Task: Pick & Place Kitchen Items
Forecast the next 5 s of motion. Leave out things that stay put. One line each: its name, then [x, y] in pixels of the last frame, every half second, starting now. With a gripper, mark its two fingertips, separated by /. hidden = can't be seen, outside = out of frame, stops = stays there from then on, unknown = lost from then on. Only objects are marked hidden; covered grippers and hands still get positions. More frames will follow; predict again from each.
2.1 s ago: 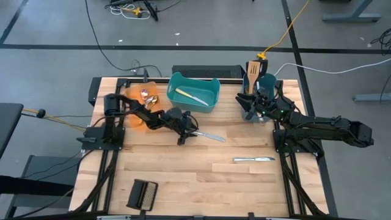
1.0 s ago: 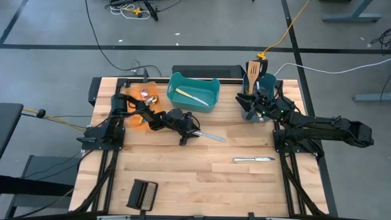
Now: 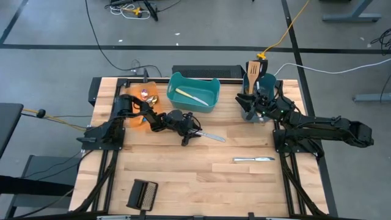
silver table knife: [206, 135] [206, 135] [206, 133] [206, 134] [206, 134] [206, 135] [206, 136] [206, 136] [207, 134] [205, 126] [200, 114]
robot's left gripper: [199, 132]/[198, 138] [199, 133]/[198, 139] [199, 135]/[198, 138] [199, 136]/[199, 137] [199, 137]/[199, 138] [200, 136]/[199, 137] [200, 136]/[200, 138] [201, 135]/[201, 136] [202, 134]/[202, 135] [198, 126]/[198, 128] [192, 113]/[192, 115]

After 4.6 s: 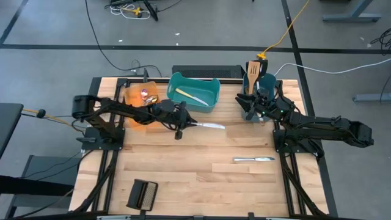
silver table knife: [205, 125] [199, 112] [194, 99] [191, 91] [189, 84] [191, 92] [193, 99] [194, 104] stops
robot's left gripper: [197, 123]/[197, 125] [192, 110]/[192, 112] [187, 100]/[187, 102] [183, 90]/[183, 92] [182, 86]/[183, 88] [189, 87]/[189, 89] [189, 87]/[190, 91] [191, 89]/[192, 94] [199, 102]/[199, 108] [201, 112]/[201, 118] [201, 112]/[200, 119]
robot's right gripper: [235, 98]/[237, 94] [235, 98]/[236, 95] [235, 98]/[236, 95] [235, 98]/[237, 94] [235, 98]/[237, 94] [235, 98]/[236, 95] [235, 99]/[236, 95] [235, 99]/[236, 96] [233, 104]/[234, 101] [231, 128]/[230, 125] [234, 149]/[234, 145]

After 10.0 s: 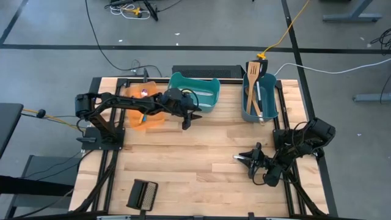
robot's left gripper: [201, 111]/[201, 117] [201, 111]/[201, 117] [201, 111]/[201, 117] [201, 111]/[201, 117] [201, 111]/[201, 117] [201, 111]/[201, 117] [201, 111]/[201, 117] [201, 111]/[202, 117] [210, 123]/[210, 130] [224, 138]/[223, 145] [233, 148]/[231, 154]
robot's right gripper: [238, 157]/[240, 152] [239, 155]/[240, 151] [239, 153]/[241, 150] [240, 152]/[241, 149] [240, 153]/[241, 151] [240, 155]/[241, 152] [240, 155]/[240, 154] [240, 153]/[241, 152] [240, 151]/[241, 150] stops

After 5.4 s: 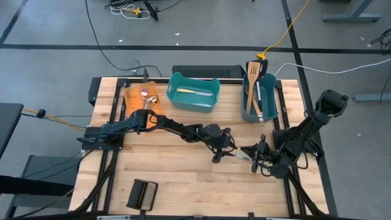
silver table knife: [255, 161] [255, 161] [255, 161] [255, 161] [255, 162] [255, 163] [254, 165] [254, 166] [254, 168] [253, 167] [246, 166]
robot's left gripper: [237, 149]/[235, 155] [240, 149]/[238, 156] [242, 155]/[239, 162] [241, 153]/[239, 160] [239, 157]/[237, 162] [239, 160]/[238, 163] [240, 160]/[239, 163] [240, 160]/[239, 163] [241, 159]/[239, 162] [237, 159]/[236, 162] [235, 156]/[234, 159]

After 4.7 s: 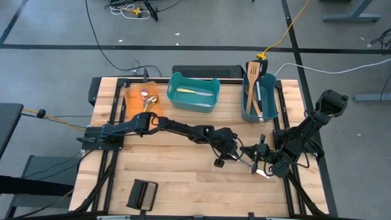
silver table knife: [251, 167] [241, 164] [227, 153] [213, 142] [203, 119] [196, 98] [194, 89] [192, 90] [191, 101] stops
robot's left gripper: [238, 157]/[236, 160] [229, 155]/[228, 158] [214, 146]/[213, 150] [198, 136]/[198, 139] [187, 118]/[187, 121] [181, 98]/[181, 101] [179, 90]/[180, 93] [179, 90]/[179, 92] [178, 89]/[180, 98] [176, 101]/[176, 111] [165, 114]/[165, 124]
robot's right gripper: [239, 149]/[240, 148] [239, 149]/[240, 148] [240, 148]/[240, 147] [240, 148]/[240, 147] [240, 148]/[240, 147] [239, 146]/[239, 145] [237, 142]/[238, 141] [237, 140]/[237, 139] [237, 140]/[237, 139] [234, 138]/[235, 137] [237, 126]/[237, 125]

